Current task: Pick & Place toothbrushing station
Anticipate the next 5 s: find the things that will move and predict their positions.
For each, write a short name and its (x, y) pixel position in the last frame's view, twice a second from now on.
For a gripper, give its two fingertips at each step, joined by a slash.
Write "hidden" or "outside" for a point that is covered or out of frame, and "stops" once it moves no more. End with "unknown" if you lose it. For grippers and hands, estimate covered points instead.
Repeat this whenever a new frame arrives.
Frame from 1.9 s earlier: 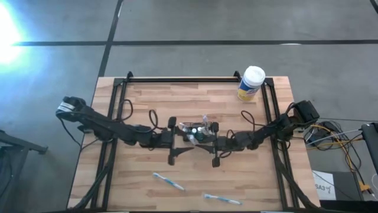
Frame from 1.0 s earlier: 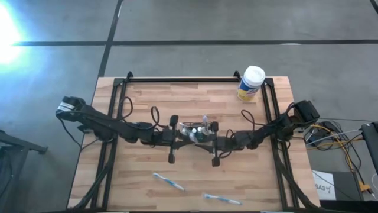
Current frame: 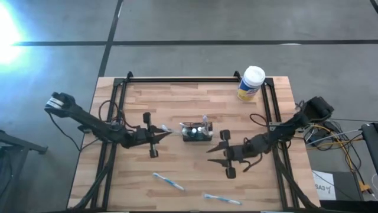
blue and white toothbrush: (172, 131) (185, 133) (190, 129) stops
robot's left gripper: (171, 130)/(171, 131) (185, 133)/(185, 134) (187, 131)/(187, 131) (187, 131)/(187, 132) (186, 130)/(189, 136) (180, 132)/(182, 143) (157, 146)/(157, 147) (153, 146)/(153, 147) (152, 148)/(152, 149) stops
robot's right gripper: (207, 159)/(206, 152) (216, 157)/(215, 152) (215, 154)/(215, 151) (215, 154)/(215, 151) (215, 154)/(215, 151) (215, 155)/(215, 151) (215, 155)/(215, 152) (215, 156)/(215, 154) (220, 180)/(220, 178) (219, 197)/(219, 188) (221, 204)/(220, 196)

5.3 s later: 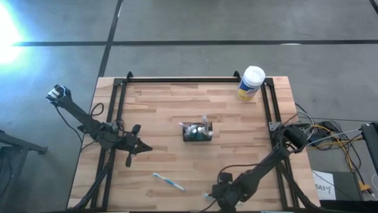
blue and white toothbrush: (223, 198) (219, 188) (215, 173) (219, 137) (216, 116) (208, 118) (206, 121) (204, 124) (203, 127) stops
robot's left gripper: (152, 149)/(152, 150) (152, 149)/(152, 149) (152, 149)/(152, 149) (152, 149)/(152, 149) (152, 147)/(152, 147) (153, 146)/(152, 147) (153, 146)/(152, 147) (153, 146)/(152, 147) (153, 146)/(152, 147) (153, 146)/(152, 147) (151, 157)/(151, 158)
robot's right gripper: (219, 200)/(219, 192) (219, 190)/(219, 190) (211, 174)/(211, 173) (219, 130)/(219, 129) (216, 109)/(216, 109) (203, 116)/(203, 116) (205, 118)/(206, 117) (207, 120)/(207, 120) (210, 123)/(210, 121) (214, 125)/(215, 120) (220, 134)/(220, 132)

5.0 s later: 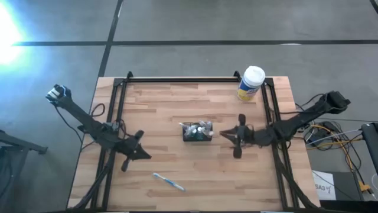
blue and white toothbrush: (169, 182) (169, 182) (169, 182) (169, 182) (168, 174) (179, 162) (179, 158) stops
robot's left gripper: (151, 157)/(151, 158) (156, 171)/(154, 175) (159, 169)/(155, 180) (159, 171)/(155, 179) (159, 168)/(159, 169) (167, 151)/(167, 151) (170, 145)/(169, 145) (171, 143)/(171, 143) (172, 146)/(172, 146) stops
robot's right gripper: (220, 134)/(220, 132) (212, 150)/(212, 150) (211, 152)/(211, 152) (208, 156)/(208, 156) (208, 157)/(208, 157) (202, 160)/(202, 160) (197, 158)/(196, 153) (182, 160)/(181, 153) (178, 157)/(178, 153) (182, 150)/(182, 147) (184, 152)/(184, 143)

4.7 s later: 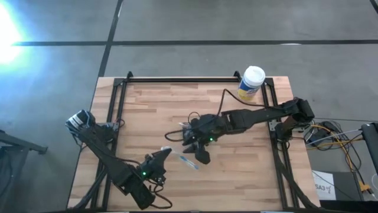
blue and white toothbrush: (180, 157) (181, 154) (183, 151) (183, 151) (182, 153) (182, 153) (184, 147) (184, 147) (184, 147) (184, 147) (177, 149)
robot's left gripper: (171, 149)/(170, 149) (172, 145)/(172, 145) (173, 142)/(173, 142) (173, 143)/(173, 143) (158, 154)/(157, 160) (158, 153)/(159, 160) (172, 143)/(172, 152) (177, 138)/(178, 149) (185, 144)/(185, 154) (186, 147)/(186, 148) (177, 149)/(177, 150)
robot's right gripper: (183, 151)/(183, 145) (185, 155)/(184, 146) (183, 155)/(183, 149) (183, 150)/(182, 150) (183, 153)/(182, 153) (180, 156)/(180, 156) (182, 148)/(182, 147) (181, 146)/(181, 146) (181, 146)/(181, 145) (181, 146)/(181, 145) (186, 147)/(186, 139)

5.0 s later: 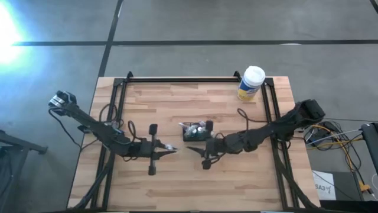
blue and white toothbrush: (177, 149) (176, 136) (179, 132) (184, 130) (189, 129) stops
robot's left gripper: (177, 149)/(177, 150) (173, 135)/(173, 136) (183, 127)/(183, 128) (191, 128)/(192, 129) (191, 130)/(191, 130) (190, 130)/(191, 133) (189, 127)/(190, 136) (168, 128)/(168, 138) (149, 126)/(149, 126) (148, 123)/(148, 123) (149, 129)/(149, 129)
robot's right gripper: (186, 147)/(186, 139) (210, 146)/(210, 142) (216, 144)/(216, 144) (216, 144)/(216, 144) (216, 144)/(216, 144) (216, 144)/(216, 144) (216, 145)/(216, 145) (216, 144)/(216, 144) (225, 127)/(225, 127) (230, 123)/(230, 123) (234, 123)/(234, 123)

